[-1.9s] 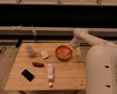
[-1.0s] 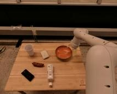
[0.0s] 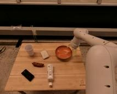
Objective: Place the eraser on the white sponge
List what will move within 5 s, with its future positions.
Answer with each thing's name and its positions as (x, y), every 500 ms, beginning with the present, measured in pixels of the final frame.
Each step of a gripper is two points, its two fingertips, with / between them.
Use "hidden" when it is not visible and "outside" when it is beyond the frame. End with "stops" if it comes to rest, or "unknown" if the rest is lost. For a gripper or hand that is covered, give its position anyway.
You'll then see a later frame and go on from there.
robot's right gripper: (72, 56)/(66, 48) (72, 56)/(66, 48) (72, 56)/(66, 48) (72, 56)/(66, 48) (71, 56)/(65, 48) (66, 60)/(57, 52) (54, 61)/(41, 60) (47, 63)/(33, 68) (42, 64)/(29, 70) (42, 64)/(29, 70) (40, 65)/(27, 72)

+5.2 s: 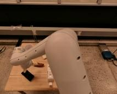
black rectangular eraser: (28, 75) (28, 75) (28, 75) (28, 75) (28, 75) (28, 74) (30, 68) (35, 59) (39, 53) (42, 52) (43, 52)
robot's right gripper: (36, 65)/(24, 74) (34, 67)/(22, 77) (32, 70)/(21, 80) (32, 70)/(22, 80) (31, 73)/(24, 79) (27, 76)/(26, 77) (27, 70)/(27, 70) (33, 61)/(32, 61) (38, 54)/(38, 54) (41, 52)/(40, 53) (43, 53)/(42, 54)

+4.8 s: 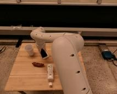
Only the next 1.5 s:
robot's right gripper: (42, 53)/(41, 53) (43, 52)/(41, 53) (46, 51)/(38, 54) (48, 52)/(37, 55)

